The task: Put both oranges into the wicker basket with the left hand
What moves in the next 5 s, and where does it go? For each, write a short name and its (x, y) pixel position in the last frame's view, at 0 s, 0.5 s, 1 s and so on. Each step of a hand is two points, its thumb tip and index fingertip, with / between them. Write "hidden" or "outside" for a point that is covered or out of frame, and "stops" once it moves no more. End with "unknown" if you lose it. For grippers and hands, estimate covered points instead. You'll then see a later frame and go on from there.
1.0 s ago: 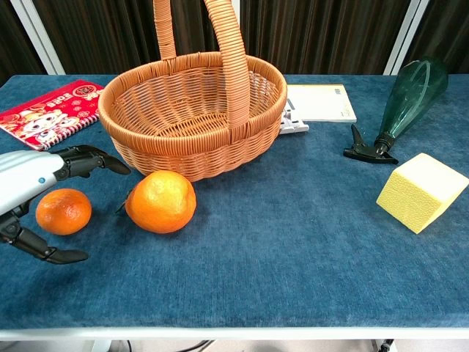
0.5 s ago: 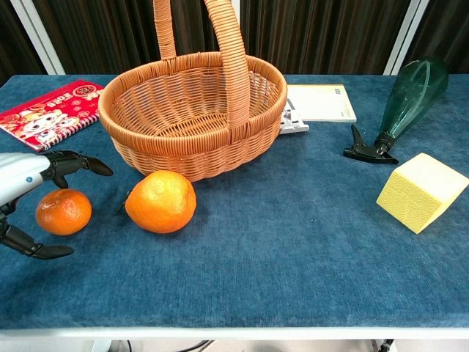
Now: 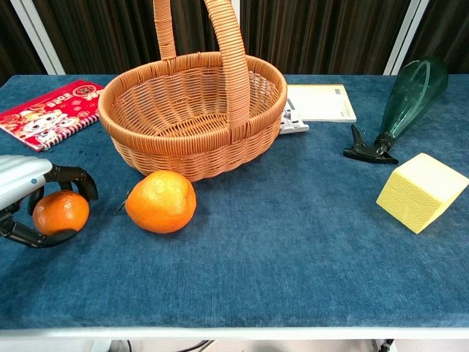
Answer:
small orange: (61, 213) (33, 170) (109, 81) (160, 108) (181, 134) stops
large orange: (160, 202) (160, 202) (160, 202) (160, 202) (160, 202) (160, 202) (160, 202) (160, 202) (168, 205) (177, 219) (176, 221)
left robot hand: (76, 232)/(95, 198) (53, 187)/(65, 158) (127, 96)/(137, 69) (173, 115)/(189, 77) (176, 122)/(201, 51) (90, 158)/(125, 86) (34, 218)/(71, 147) (92, 238)/(125, 170) (134, 247)/(166, 177) (170, 255)/(203, 181) (180, 248)/(203, 192)

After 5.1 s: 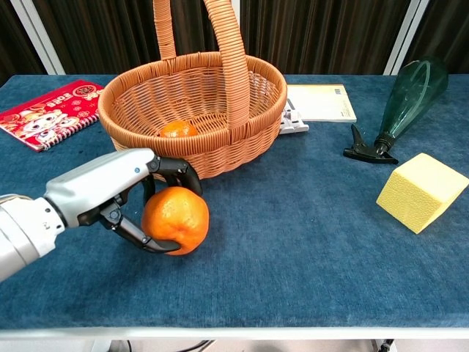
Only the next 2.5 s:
large orange: (175, 221) (143, 173) (131, 69) (170, 87) (204, 99) (234, 103)
left robot hand: (180, 246)/(201, 194) (147, 199)/(166, 144) (142, 93)/(151, 38) (177, 104)/(188, 58) (172, 109)/(191, 54) outside

